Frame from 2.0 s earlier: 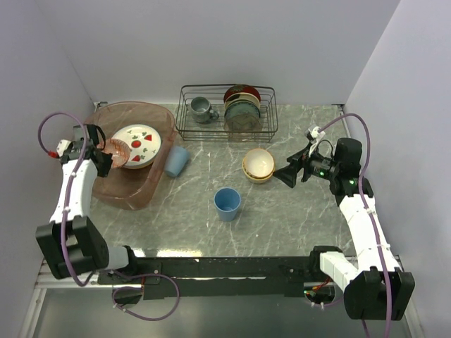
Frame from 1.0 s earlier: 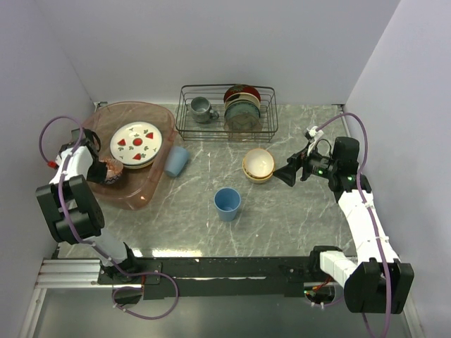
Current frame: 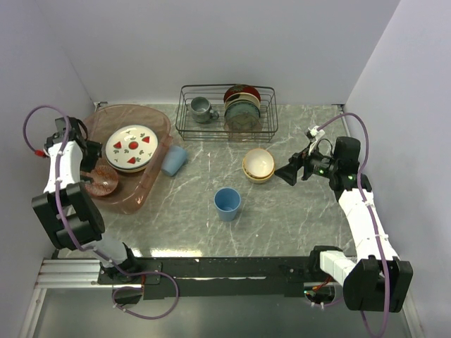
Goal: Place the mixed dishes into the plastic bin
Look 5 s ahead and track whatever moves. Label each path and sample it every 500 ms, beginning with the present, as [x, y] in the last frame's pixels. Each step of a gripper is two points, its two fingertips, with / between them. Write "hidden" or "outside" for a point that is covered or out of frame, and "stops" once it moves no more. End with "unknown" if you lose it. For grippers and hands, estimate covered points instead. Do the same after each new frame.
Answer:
robot's left gripper: [92, 181]/[100, 158] [101, 170]/[110, 146] [123, 164]/[137, 151] [142, 172]/[157, 170] [144, 174]/[160, 175] [144, 173]/[160, 175] [144, 173]/[160, 175] [144, 173]/[160, 175] [144, 173]/[160, 175] [145, 173]/[161, 175] [152, 176]/[166, 177]
robot's right gripper: [275, 171]/[289, 159] [277, 170]/[291, 158] [277, 169]/[290, 158] [271, 163]/[284, 152] [271, 160]/[285, 149] [270, 161]/[281, 151] [266, 157]/[271, 152] [265, 157]/[266, 156] [267, 153]/[267, 153] [268, 150]/[269, 150] [271, 153]/[271, 152]

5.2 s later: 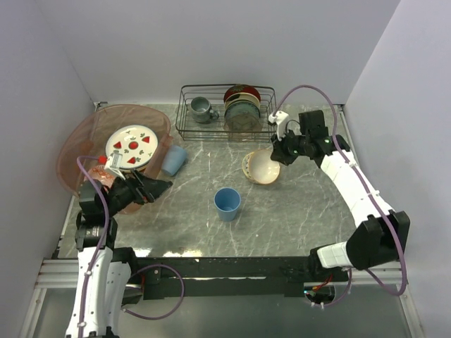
cream bowl with tan rim: [265, 167] [268, 169] [270, 172] [272, 177] [268, 179] [259, 180] [231, 175] [185, 158] [147, 148] [117, 150] [104, 160]
robot's left gripper: [160, 183]/[171, 182] [182, 184]/[192, 183] [223, 184]/[245, 184] [232, 184]/[258, 182] [232, 182]/[256, 178] [240, 183]/[240, 183] [209, 178]/[210, 177] [170, 164]/[171, 164] [133, 155]/[134, 155] [103, 160]/[104, 159] [98, 174]/[98, 173]
robot's right gripper: [272, 157]/[272, 157] [276, 159]/[276, 158] [279, 162]/[279, 162] [285, 166]/[285, 165] [278, 166]/[279, 166] [267, 168]/[267, 167] [254, 182]/[264, 163] [264, 185]/[276, 165] [268, 189]/[280, 173] [269, 188]/[281, 171] [269, 187]/[282, 170]

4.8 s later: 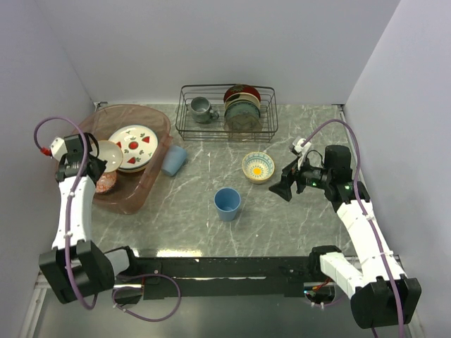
cream bowl with tan rim: [106, 156] [102, 164] [102, 169] [101, 172] [101, 176] stops
robot's left gripper: [98, 171]/[98, 170] [96, 179]/[96, 178] [95, 184]/[95, 183] [94, 187]/[95, 183] [91, 189]/[97, 178] [83, 184]/[95, 162] [97, 170]/[113, 151] [125, 163]/[144, 154] [143, 175]/[160, 173] stops
robot's right gripper: [269, 187]/[282, 170] [269, 187]/[282, 170] [270, 187]/[282, 170] [270, 186]/[283, 170] [271, 186]/[284, 169] [271, 186]/[285, 169] [275, 182]/[290, 166] [276, 182]/[291, 167] [266, 169]/[278, 155] [252, 164]/[265, 152] [258, 165]/[268, 159]

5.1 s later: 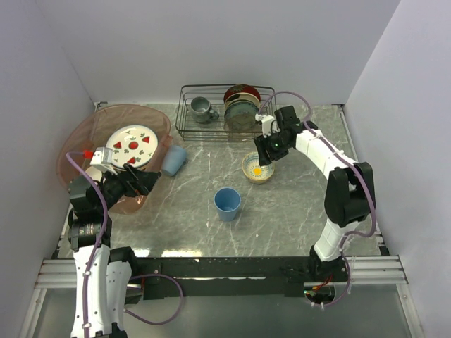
yellow and blue patterned bowl: [258, 167] [258, 167] [258, 166] [263, 162] [267, 162] [265, 166] [264, 168] [264, 169] [262, 170] [254, 175] [208, 168]
robot's left gripper: [142, 172]/[159, 172] [142, 172]/[159, 172] [142, 172]/[159, 172] [142, 172]/[159, 173] [154, 176]/[167, 176] [184, 184]/[194, 184] [223, 177]/[243, 177] [234, 174]/[255, 173] [245, 172]/[248, 172] [242, 174]/[242, 174] [195, 173]/[196, 173]
robot's right gripper: [259, 165]/[269, 159] [265, 166]/[273, 161] [270, 159]/[271, 158] [273, 154]/[274, 154] [278, 155]/[278, 155] [276, 158]/[276, 158] [275, 159]/[276, 159] [275, 159]/[275, 159] [275, 160]/[275, 160] [271, 165]/[273, 163] [267, 180]/[277, 160]

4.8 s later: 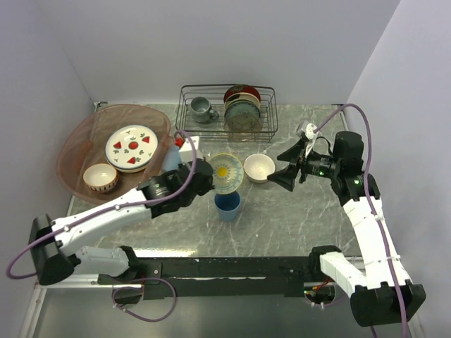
yellow and blue patterned bowl: [224, 173] [182, 160] [148, 155] [120, 157] [108, 162] [104, 168] [101, 174] [100, 174] [100, 173] hidden [99, 173]
robot's left gripper: [210, 175]/[210, 175] [169, 164]/[170, 164] [134, 161]/[134, 161] [109, 168]/[109, 168] [101, 175]/[101, 175] [98, 181]/[98, 181] [93, 185]/[95, 181] [87, 185]/[97, 165] [91, 173]/[106, 152] [130, 167]/[145, 158] [149, 175]/[165, 174]
robot's right gripper: [268, 176]/[277, 157] [267, 184]/[278, 165] [269, 181]/[282, 164] [271, 180]/[285, 163] [271, 179]/[285, 163] [271, 179]/[285, 163] [271, 179]/[285, 163] [271, 179]/[286, 163] [276, 175]/[293, 161] [277, 172]/[295, 162] [267, 172]/[281, 163]

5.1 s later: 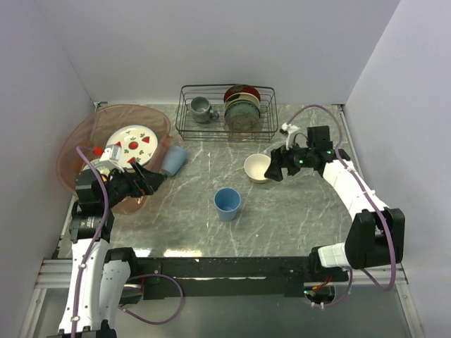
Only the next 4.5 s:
plain white bowl: [259, 169] [259, 169] [259, 169] [257, 170] [257, 174] [269, 168] [274, 170] [275, 174] [270, 177] [265, 181]
robot's left gripper: [149, 176]/[166, 175] [145, 175]/[163, 175] [145, 175]/[163, 175] [145, 175]/[163, 175] [146, 175]/[164, 175] [151, 176]/[167, 178] [161, 182]/[174, 184] [209, 195]/[224, 201] [229, 188]/[253, 189] [226, 182]/[251, 178]
robot's right gripper: [265, 175]/[279, 166] [264, 172]/[281, 164] [262, 172]/[275, 167] [268, 170]/[271, 169] [269, 169]/[269, 169] [282, 154]/[282, 154] [284, 158]/[284, 158] [286, 163]/[286, 163] [288, 165]/[288, 165] [275, 167]/[275, 167]

